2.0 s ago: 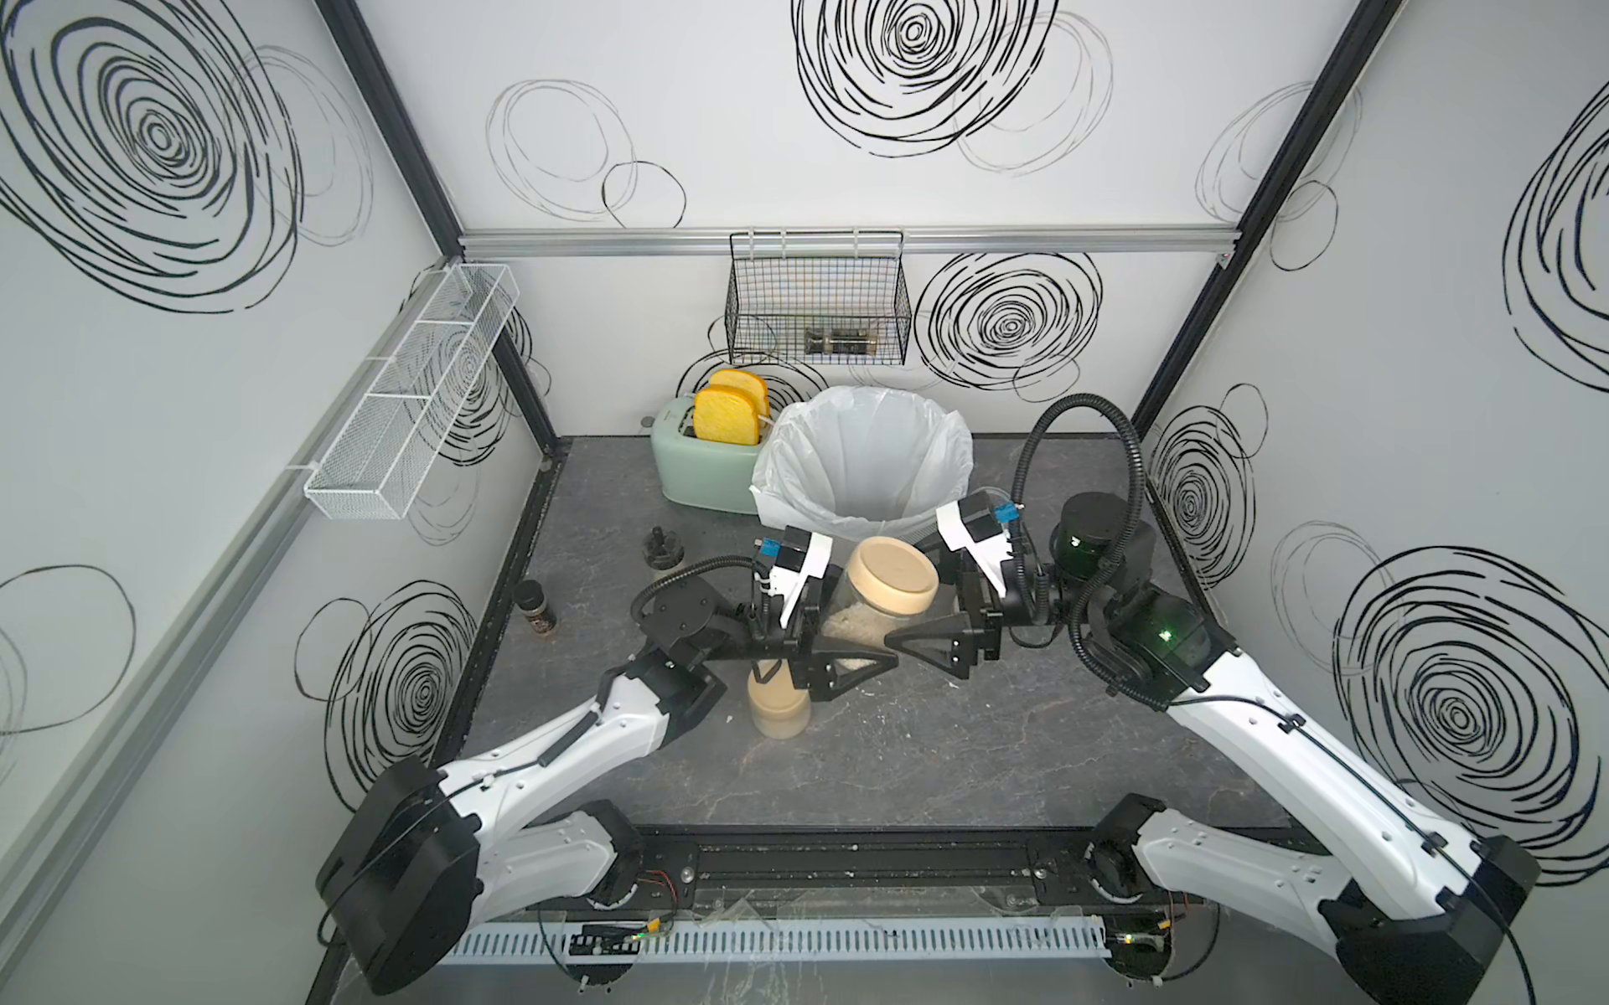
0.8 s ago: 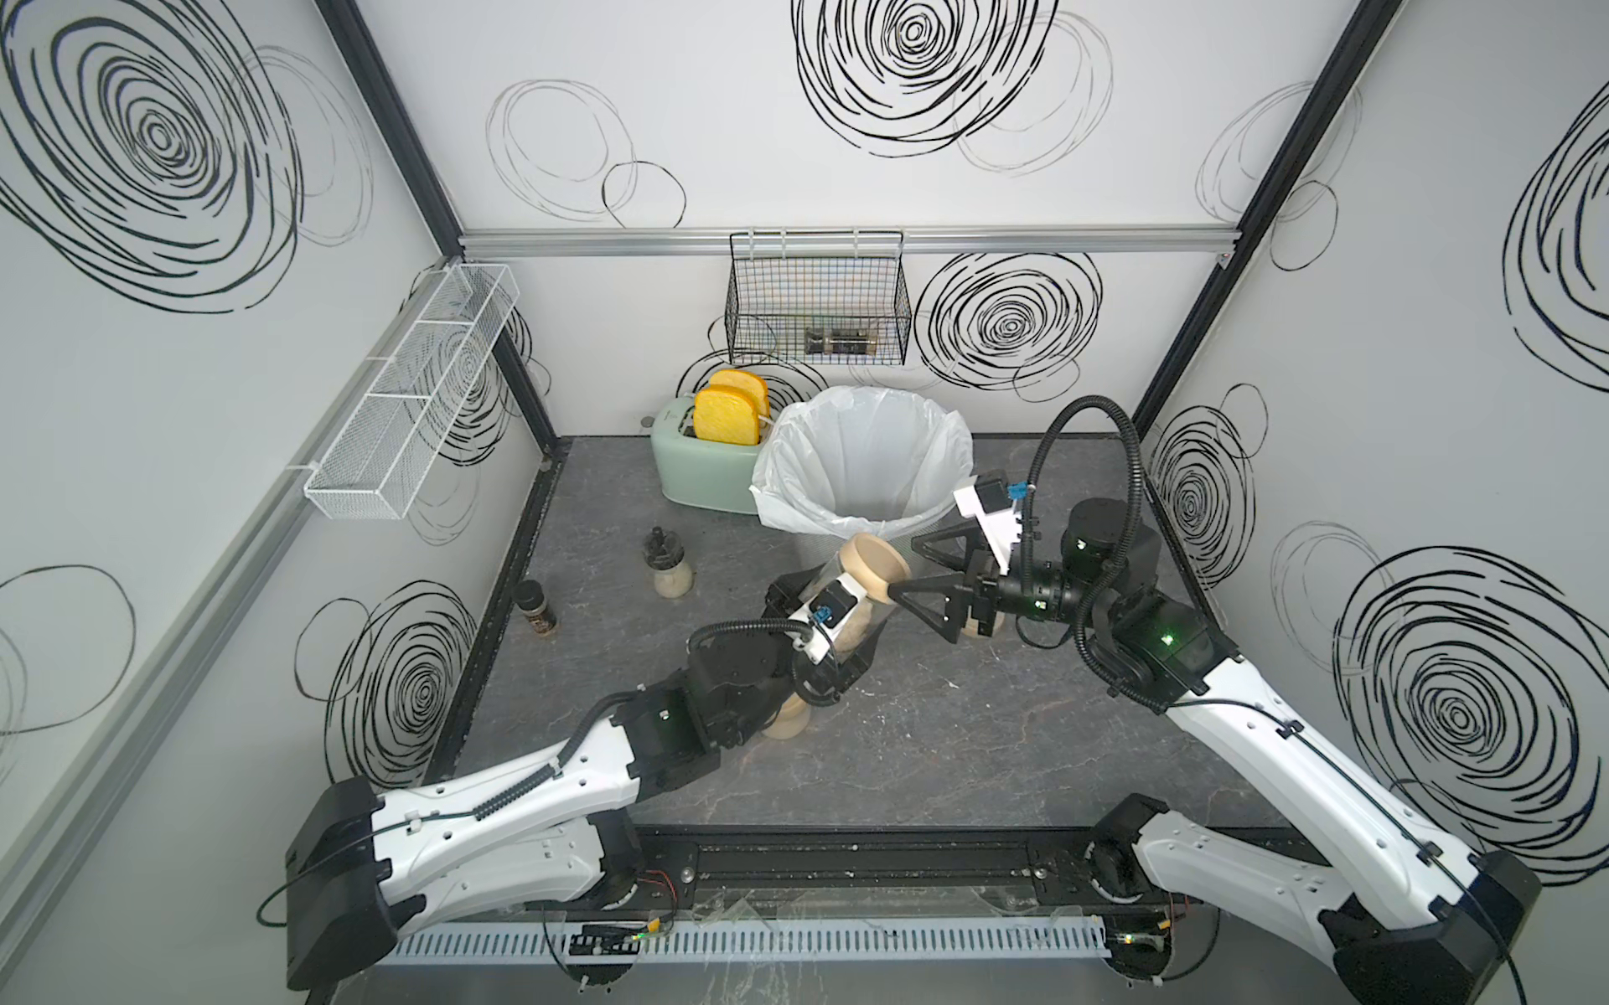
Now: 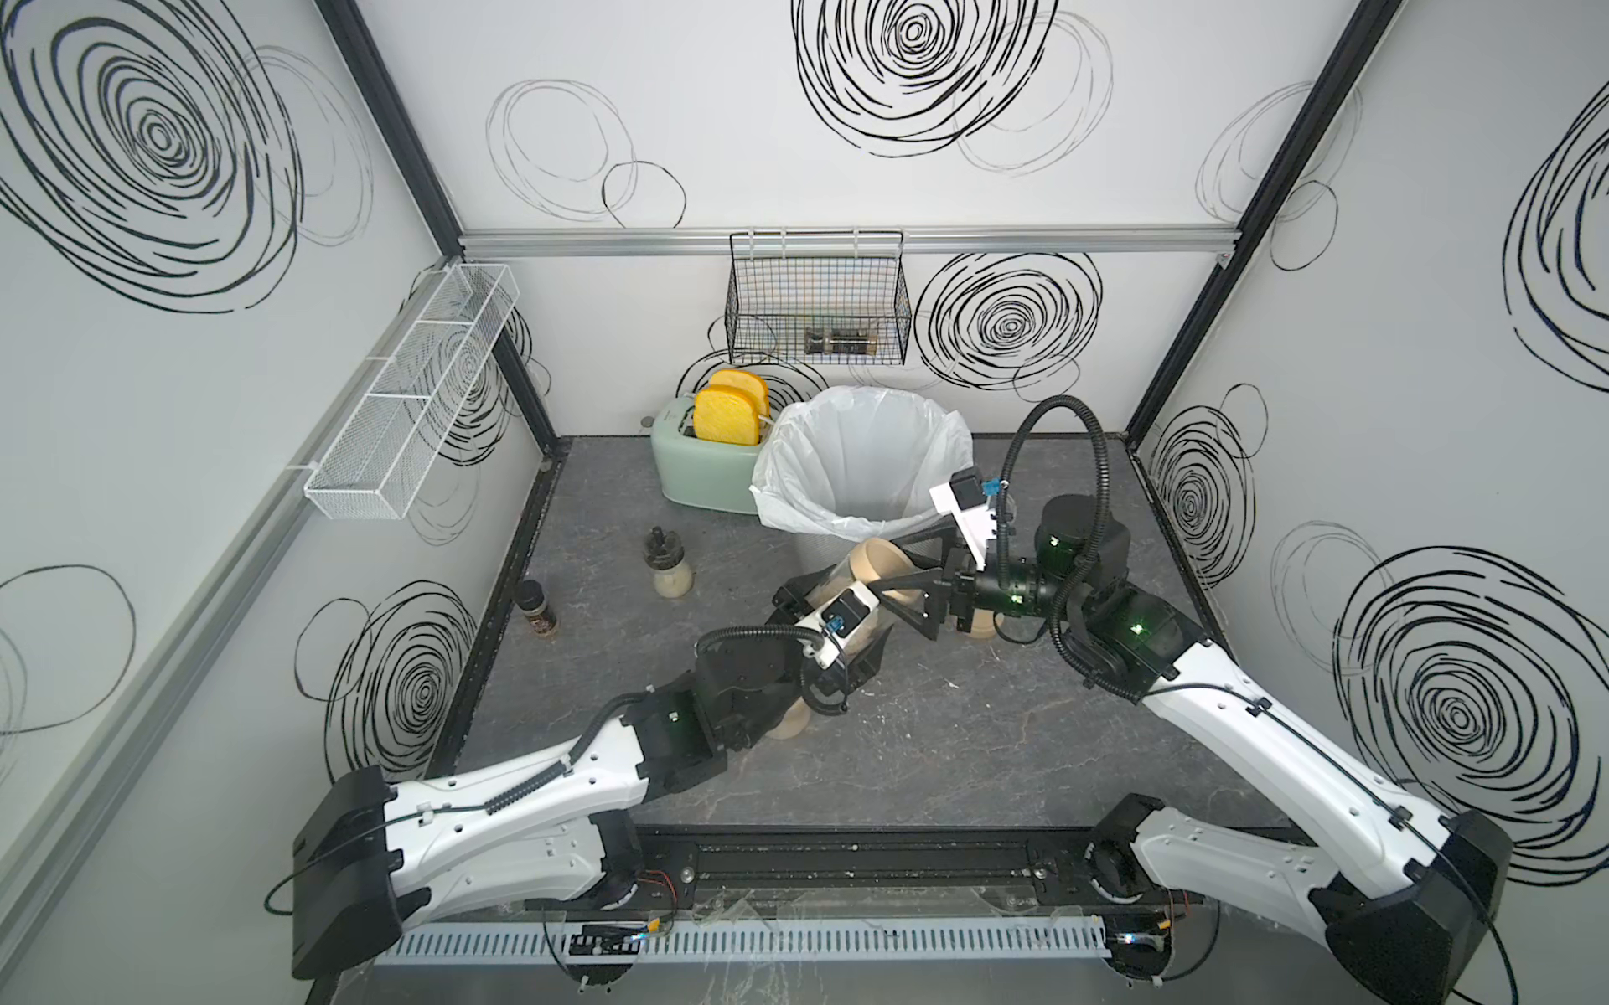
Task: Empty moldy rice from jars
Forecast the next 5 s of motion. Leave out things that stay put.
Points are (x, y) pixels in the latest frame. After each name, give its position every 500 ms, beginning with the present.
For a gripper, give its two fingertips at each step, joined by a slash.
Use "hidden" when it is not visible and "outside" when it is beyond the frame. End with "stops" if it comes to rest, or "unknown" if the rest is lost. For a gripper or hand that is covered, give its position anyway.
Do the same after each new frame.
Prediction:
clear glass rice jar: (852, 600) (853, 608) (861, 622) (870, 630) stops
round tan jar lid: (882, 568) (881, 570) (887, 582) (900, 590) (898, 585) (896, 585) (896, 585) (897, 585) stops
robot's left gripper: (835, 567)/(887, 621) (846, 575)/(890, 634) (882, 601)/(895, 664) (902, 620)/(894, 684) (898, 611)/(894, 676) (897, 608)/(894, 673) (897, 607)/(895, 673) (899, 608)/(897, 676) stops
robot's right gripper: (869, 587)/(890, 546) (872, 595)/(885, 555) (886, 617)/(881, 558) (894, 641)/(877, 560) stops

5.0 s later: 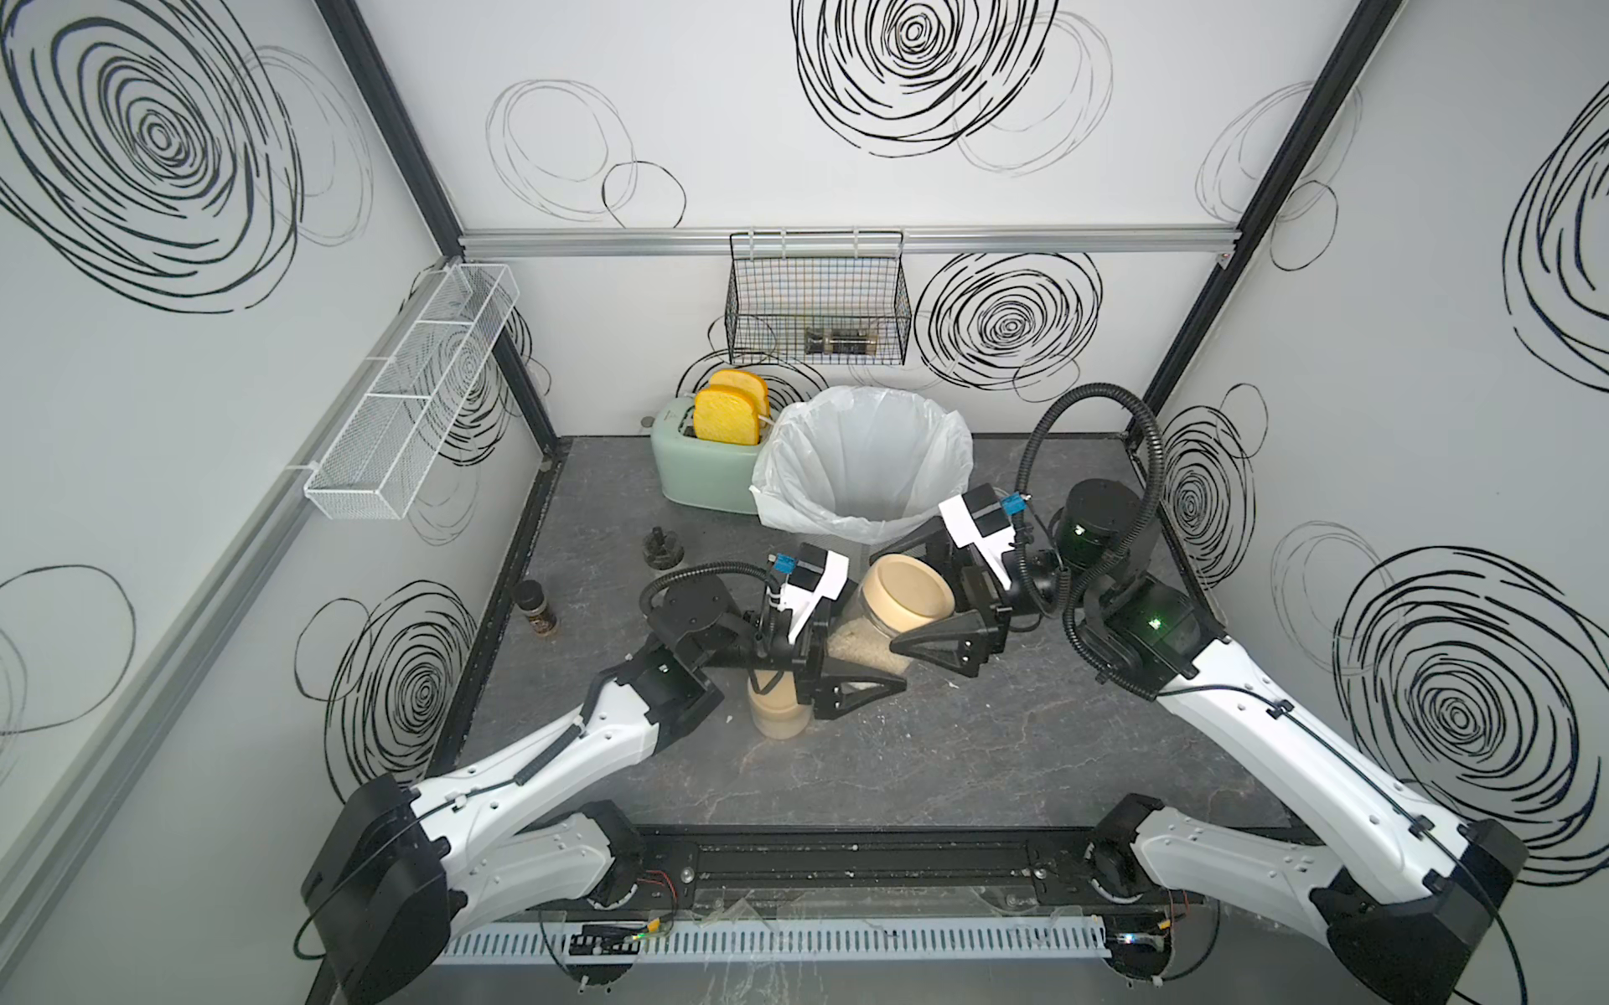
clear glass rice jar: (877, 631) (877, 631) (877, 631) (877, 633) (875, 641) (845, 621) (832, 616) (825, 616) (828, 615) (831, 613) (837, 596)
round tan jar lid: (908, 593) (908, 593) (909, 592) (922, 577) (950, 538) (958, 601) (953, 641) (943, 673) stops
robot's left gripper: (907, 617)/(905, 685) (908, 619)/(907, 686) (908, 621)/(907, 688) (907, 617)/(908, 684) (896, 626)/(896, 693) (858, 599)/(865, 667) stops
robot's right gripper: (889, 638)/(872, 560) (889, 636)/(872, 564) (888, 630)/(874, 563) (888, 620)/(878, 554) (914, 569)/(920, 509) (929, 608)/(957, 572) (923, 660)/(962, 641) (919, 674)/(963, 663) (910, 659)/(956, 651) (907, 656)/(958, 649) (910, 632)/(963, 626)

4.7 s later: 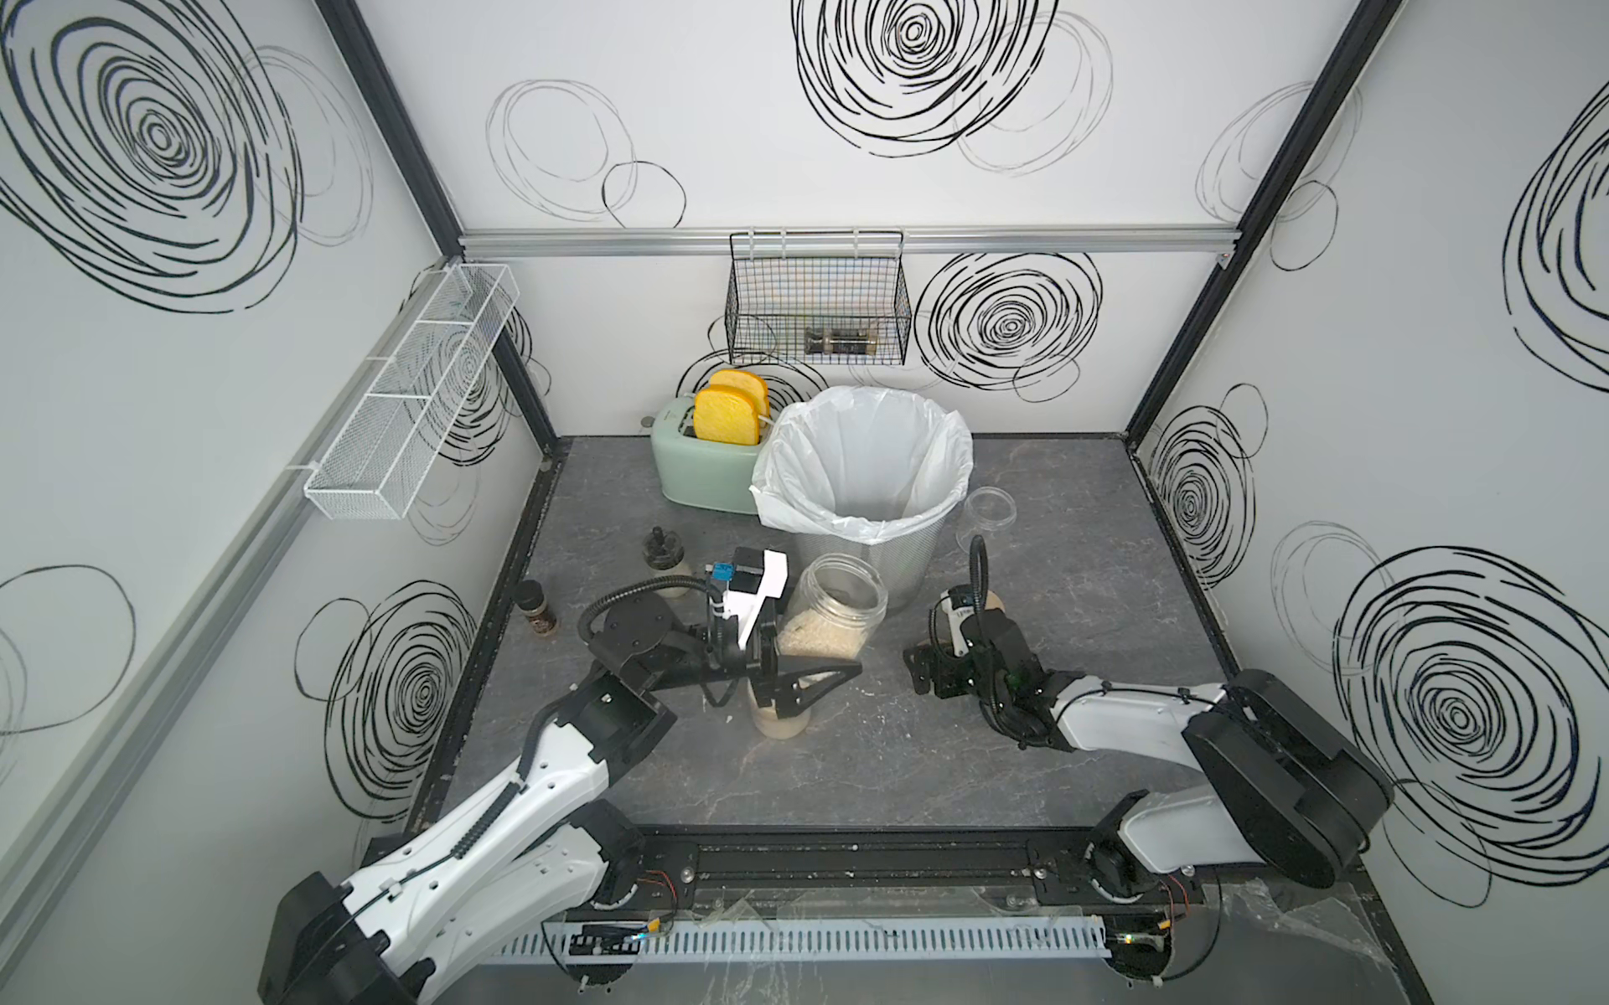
clear glass rice jar: (832, 613) (840, 585) (837, 530) (836, 469) (840, 425) (862, 460) (857, 457) (857, 459) (855, 452) (853, 438) (857, 428)
robot's left gripper: (848, 598)/(859, 662) (848, 593)/(861, 658) (848, 514)/(868, 574) (828, 432)/(852, 483) (839, 408)/(864, 463) (868, 431)/(884, 493) (854, 424)/(873, 487) (854, 420)/(872, 485) (851, 411)/(870, 482) (840, 400)/(863, 469) (835, 385)/(857, 449)
robot's right gripper: (907, 655)/(958, 647) (932, 607)/(984, 603) (1029, 546)/(1090, 541) (985, 455)/(1045, 426) (933, 443)/(957, 402) (885, 467)/(894, 434) (885, 472)/(897, 438) (875, 467)/(886, 435) (856, 469)/(859, 454) (856, 461)/(859, 449) (860, 451)/(862, 441)

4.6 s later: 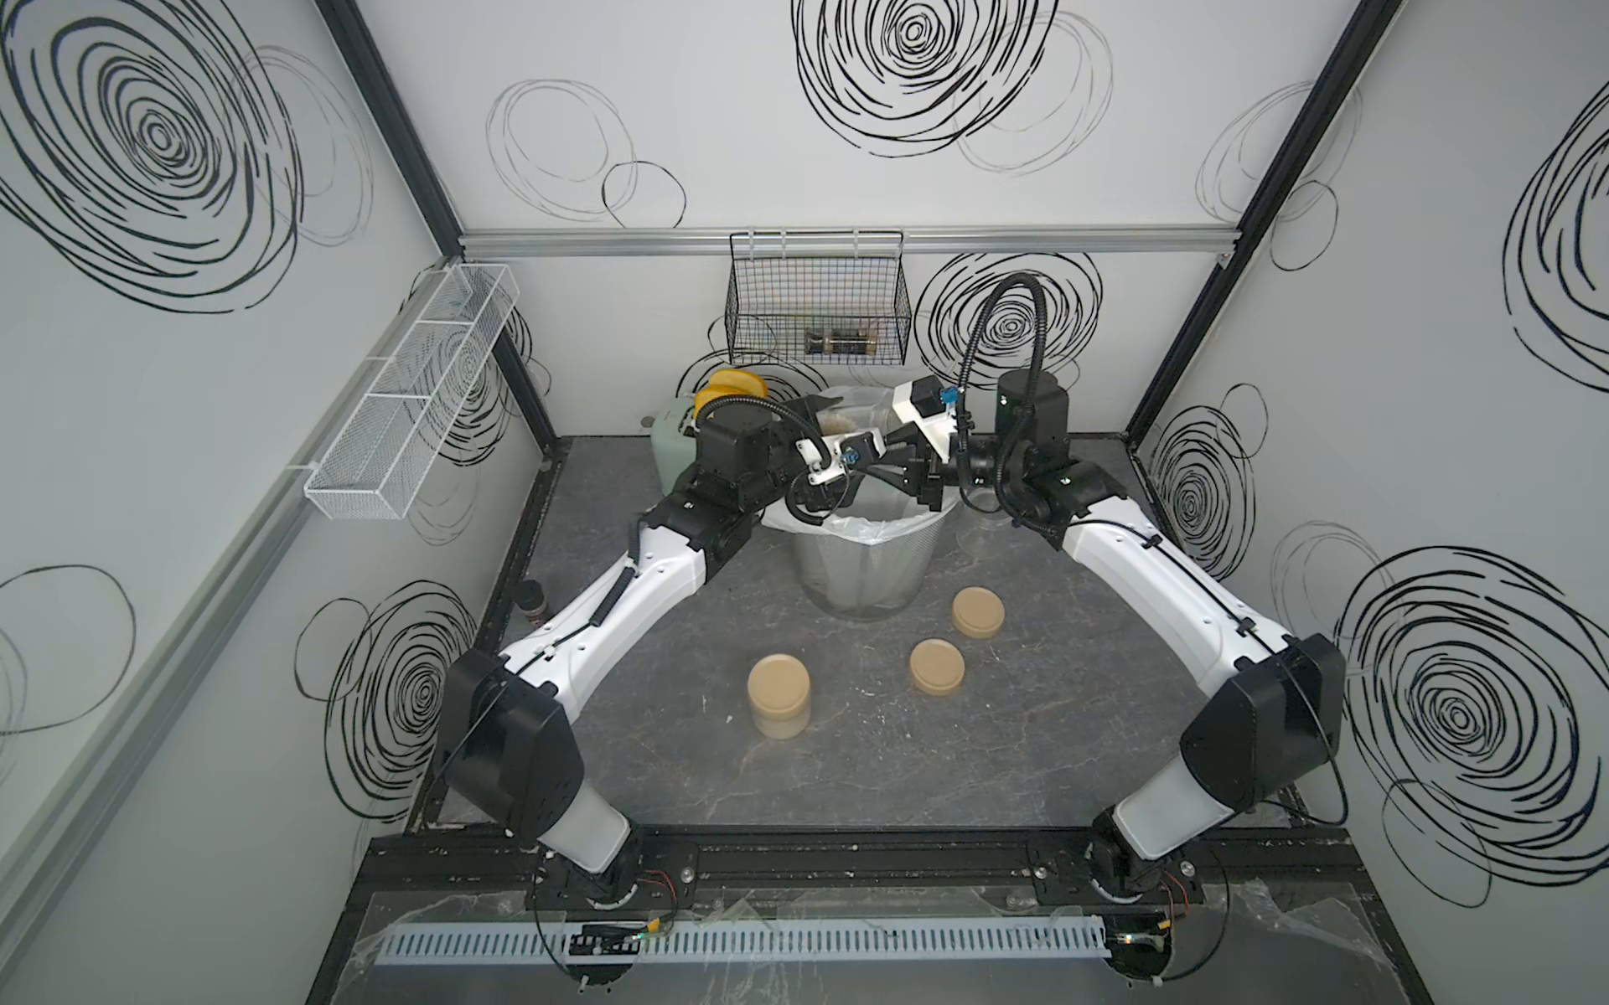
robot's left gripper: (838, 399)/(862, 467) (835, 383)/(855, 446) (822, 378)/(840, 437) (804, 361)/(842, 421) (754, 334)/(824, 352) (804, 403)/(817, 367) (838, 415)/(834, 371) (864, 442)/(865, 395) (872, 438)/(868, 390) stops
robot's right gripper: (859, 459)/(861, 448) (859, 450)/(862, 441) (859, 436)/(861, 429) (869, 425)/(872, 420) (870, 434)/(873, 429) (865, 434)/(868, 428) (857, 433)/(859, 427) (855, 431)/(858, 424) (853, 448)/(856, 441) (854, 459)/(856, 451) (853, 481)/(866, 438)

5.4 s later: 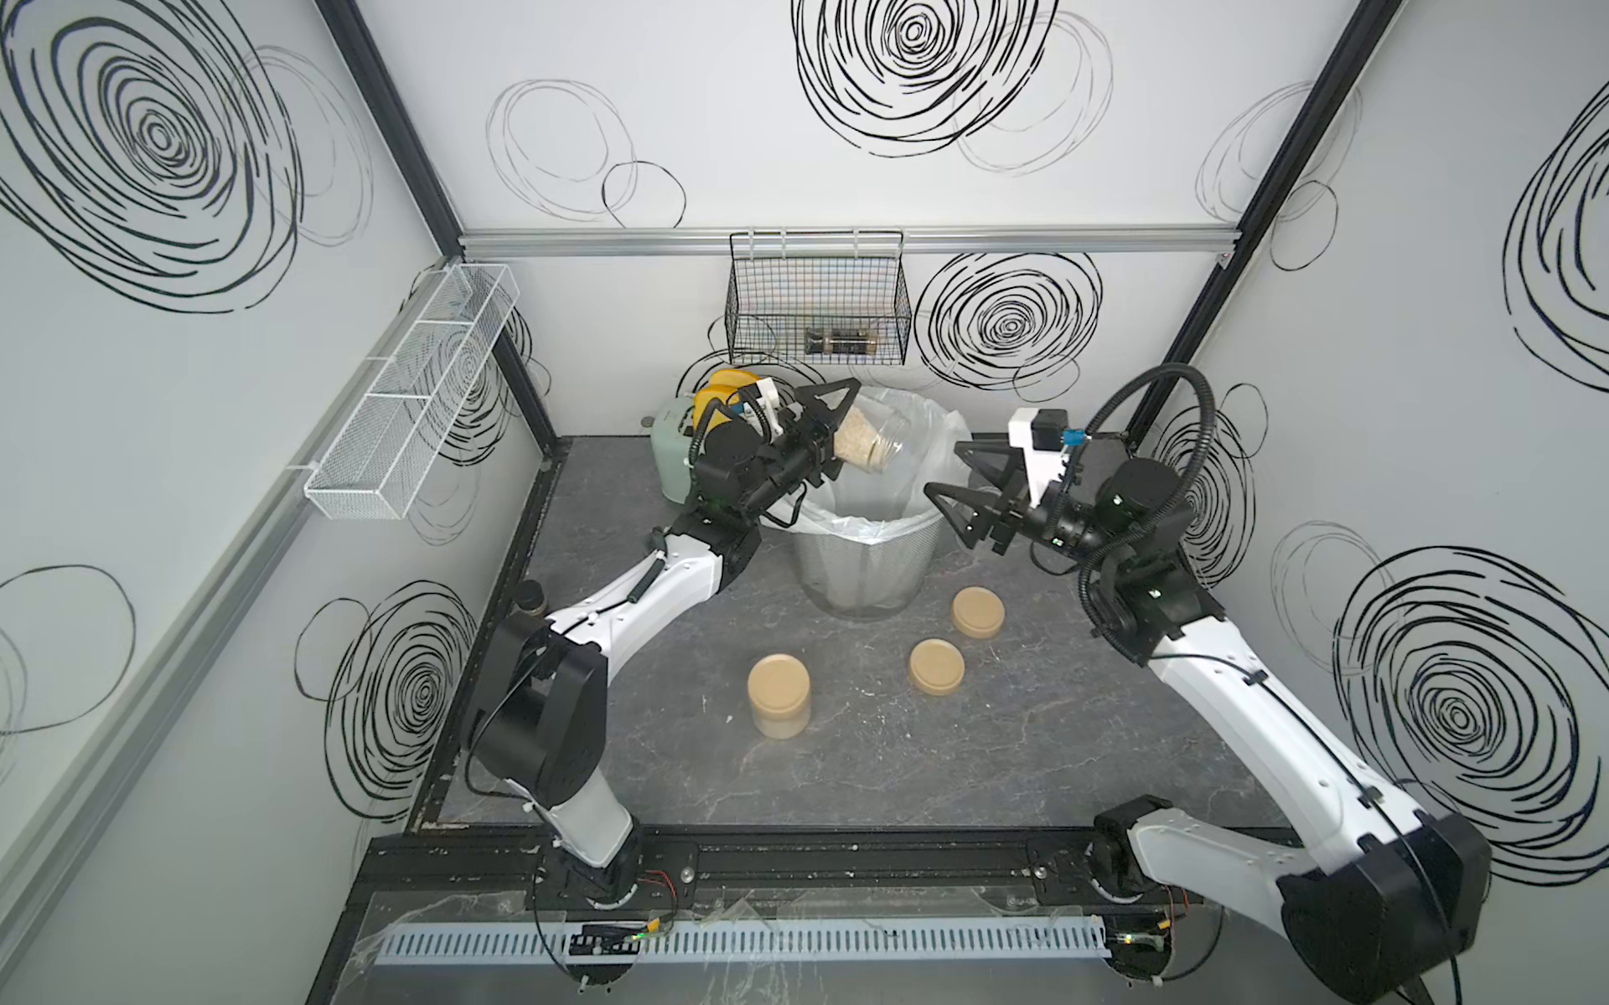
clear glass rice jar: (860, 437) (855, 436) (850, 435) (845, 435) (839, 430) (834, 426) (832, 422) (833, 422) (835, 418) (839, 405) (864, 394)
robot's left gripper: (855, 425)/(857, 383) (839, 424)/(855, 389) (826, 421)/(846, 388) (824, 420)/(846, 389) (818, 414)/(845, 388) (818, 401)/(850, 379) (817, 391)/(852, 374) (816, 389)/(855, 378) (817, 385)/(861, 380) (827, 375)/(879, 379) (843, 359)/(902, 378)
robot's right gripper: (925, 486)/(954, 447) (1019, 542)/(1065, 532) (1026, 556)/(1069, 555) (1019, 572)/(1059, 576) (1002, 606)/(1039, 613) stops

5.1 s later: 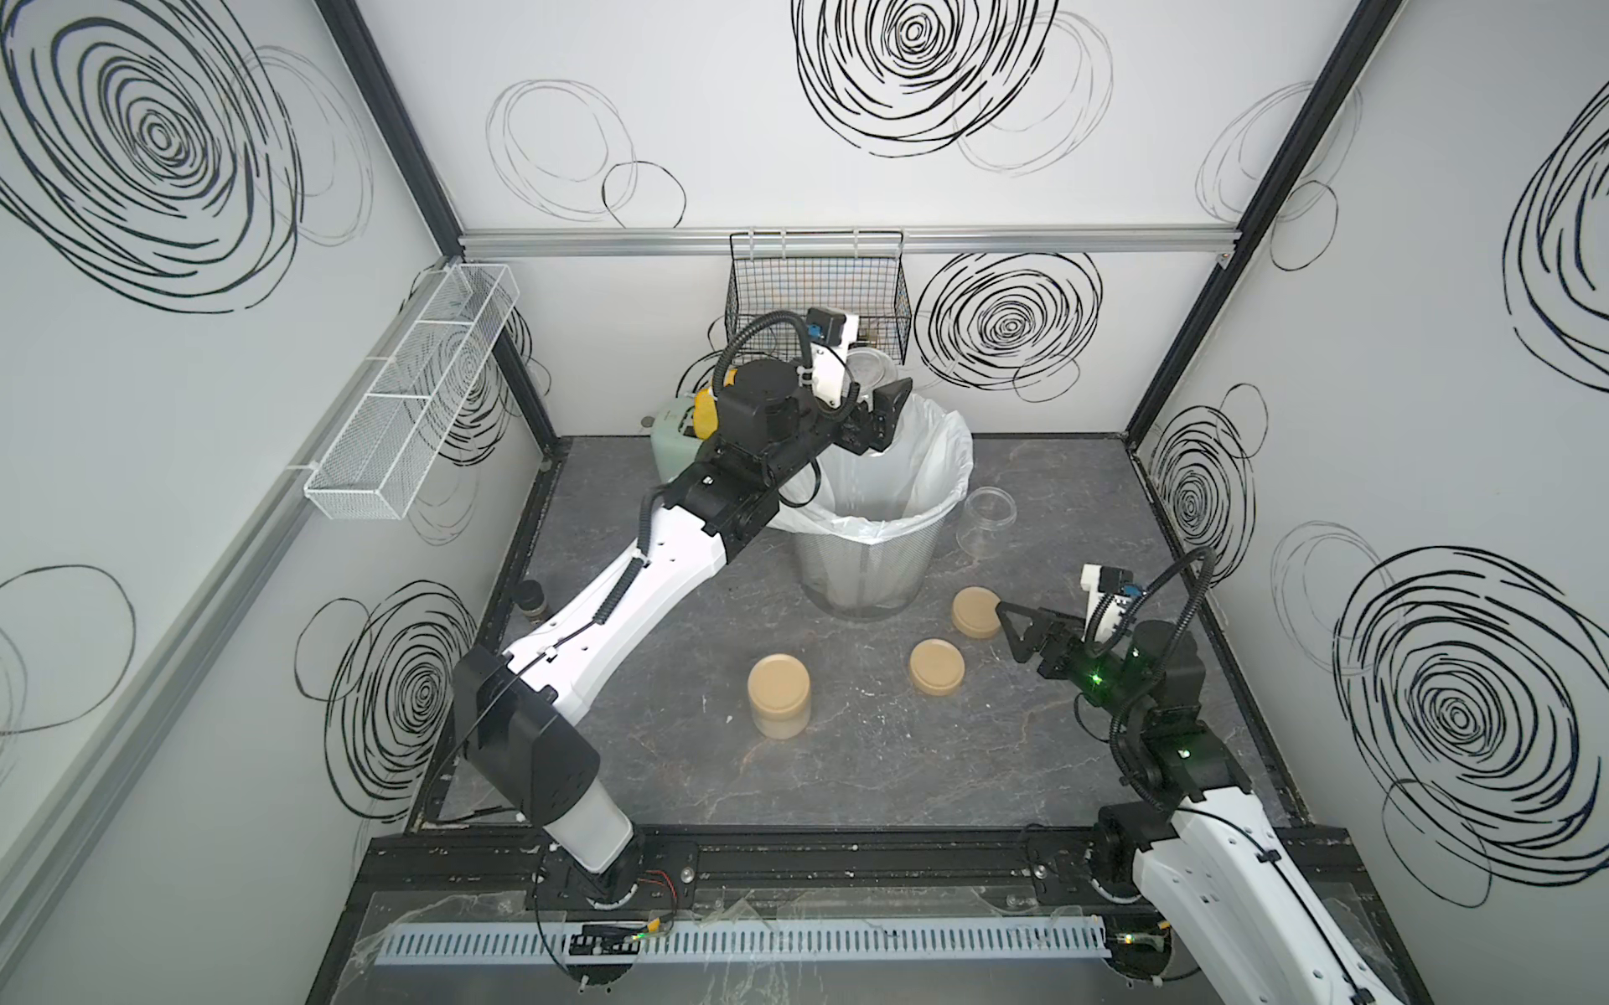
clear glass rice jar: (870, 392) (883, 402) (897, 412) (910, 422) (869, 412) (836, 413) (843, 421) (861, 411) (893, 430) (820, 417) (838, 427)
robot's left gripper: (849, 360)/(909, 383) (876, 372)/(934, 414) (885, 388)/(931, 441) (874, 384)/(915, 439) (843, 383)/(899, 416) (827, 397)/(871, 395) (830, 392)/(865, 381) (846, 381)/(904, 404) (855, 395)/(905, 441) (805, 402)/(857, 412) (823, 386)/(860, 381)

